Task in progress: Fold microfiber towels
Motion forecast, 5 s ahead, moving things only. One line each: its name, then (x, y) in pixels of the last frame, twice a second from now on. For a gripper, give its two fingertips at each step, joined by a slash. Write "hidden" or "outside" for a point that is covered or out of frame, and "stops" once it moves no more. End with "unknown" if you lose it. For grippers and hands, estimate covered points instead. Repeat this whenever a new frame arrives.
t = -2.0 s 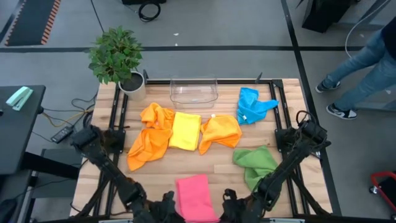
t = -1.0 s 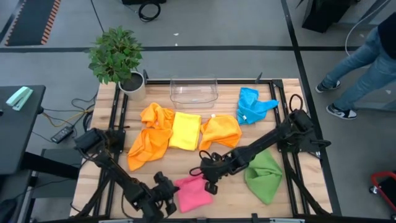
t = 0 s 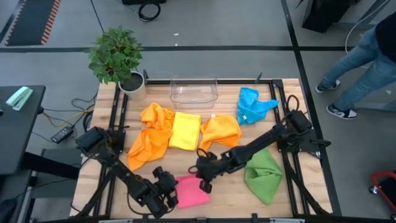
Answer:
pink towel: (192, 191) (192, 190) (193, 188) (194, 187) (194, 186) (193, 185) (192, 183) (192, 182) stops
robot's left gripper: (178, 182)/(178, 182) (179, 180)/(179, 180) (176, 175)/(179, 180) (185, 178)/(187, 190) (192, 176)/(192, 177) (185, 174)/(185, 175) (187, 174)/(187, 175) (188, 171)/(189, 172) (179, 173)/(181, 179) (190, 163)/(193, 173) (190, 164)/(192, 173)
robot's right gripper: (196, 178)/(197, 176) (197, 178)/(198, 177) (198, 176)/(199, 174) (198, 173)/(198, 171) (198, 173)/(198, 171) (198, 172)/(198, 171) (199, 187)/(200, 186) (204, 185)/(204, 184) (203, 179)/(203, 177) (208, 172)/(209, 170) (209, 172)/(210, 170)

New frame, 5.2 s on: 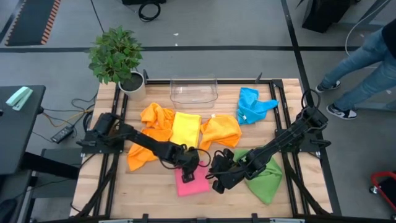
pink towel: (192, 178) (193, 173) (191, 159) (189, 141) (188, 128) (188, 126) (186, 128) (185, 129) (189, 129) (191, 130) (185, 131)
robot's left gripper: (189, 165)/(190, 172) (189, 168)/(189, 168) (190, 153)/(191, 153) (189, 137)/(189, 138) (187, 123)/(187, 123) (186, 122)/(186, 122) (197, 119)/(198, 119) (186, 125)/(186, 125) (194, 122)/(195, 122) (188, 124)/(188, 124) (180, 123)/(180, 123)
robot's right gripper: (209, 172)/(210, 170) (215, 170)/(216, 168) (220, 164)/(220, 163) stops

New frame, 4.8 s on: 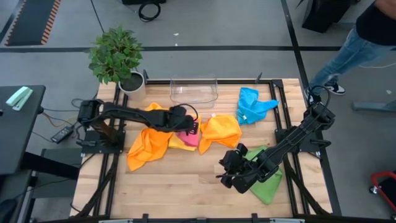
robot's left gripper: (186, 123)/(186, 123) (179, 125)/(183, 127) (167, 111)/(177, 118) (158, 107)/(168, 113) (159, 107)/(169, 113) (161, 108)/(169, 117) (161, 111)/(169, 119) (161, 111)/(170, 119) (165, 114)/(173, 122) (178, 117)/(186, 121) (179, 120)/(187, 126)
robot's right gripper: (220, 163)/(220, 161) (219, 161)/(219, 159) (210, 149)/(211, 147) (194, 125)/(195, 124) (193, 126)/(197, 124) (191, 127)/(198, 125) (193, 126)/(196, 125) (200, 120)/(200, 120) (199, 123)/(200, 123) (203, 122)/(208, 119) (216, 110)/(223, 107)

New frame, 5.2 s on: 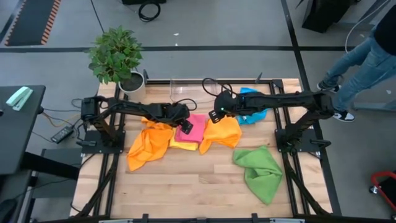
orange towel: (148, 147) (148, 147) (148, 147) (148, 147) (148, 147) (148, 147) (148, 147) (148, 147) (148, 150) (150, 157) (166, 172)
robot's left gripper: (179, 121)/(187, 127) (180, 124)/(186, 128) (183, 124)/(185, 125) (179, 123)/(179, 123) (176, 123)/(177, 124) (169, 119)/(177, 126) (172, 130)/(175, 135) (164, 139)/(167, 146) (159, 145)/(164, 154) (164, 161)/(165, 161) (163, 166)/(163, 167)
robot's right gripper: (216, 112)/(222, 108) (216, 113)/(222, 109) (216, 113)/(222, 109) (216, 113)/(222, 109) (215, 113)/(221, 109) (214, 114)/(220, 110) (207, 128)/(207, 127) (209, 127)/(209, 126) (214, 129)/(214, 128) (213, 127)/(214, 126) (210, 138)/(211, 138)

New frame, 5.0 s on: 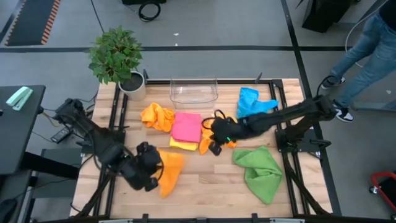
orange towel: (166, 172) (167, 175) (168, 178) (168, 181) (168, 181) (173, 178) (178, 176) stops
robot's left gripper: (163, 166)/(163, 167) (173, 170)/(173, 171) (174, 183)/(173, 183) (171, 186)/(171, 186) (171, 186)/(171, 186) (172, 178)/(169, 184) (162, 164)/(160, 175) (163, 177)/(163, 178) (162, 179)/(161, 184) (164, 167)/(165, 179) (167, 178)/(165, 189)
robot's right gripper: (210, 138)/(211, 138) (213, 166)/(215, 163) (187, 180)/(189, 169) (184, 185)/(184, 174) (175, 179)/(176, 174) (183, 173)/(183, 173) (187, 172)/(187, 172) stops

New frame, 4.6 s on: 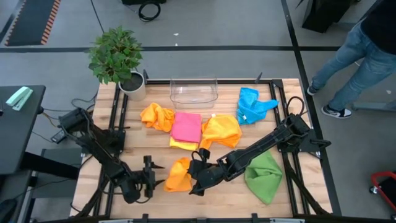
orange towel: (179, 175) (180, 176) (178, 177) (177, 155) (176, 155) (175, 171) (175, 173) stops
robot's left gripper: (165, 169)/(165, 180) (169, 179)/(167, 190) (168, 189)/(167, 190) (165, 158)/(165, 158) (159, 155)/(159, 155) (150, 182)/(150, 183) (152, 186)/(152, 186) stops
robot's right gripper: (187, 172)/(187, 171) (188, 175)/(188, 175) (188, 175)/(188, 175) (182, 149)/(182, 149) (186, 151)/(186, 151) (192, 182)/(192, 182) (193, 196)/(195, 189) (188, 193)/(190, 185) (178, 171)/(181, 164) (172, 163)/(174, 155) (173, 166)/(175, 155)

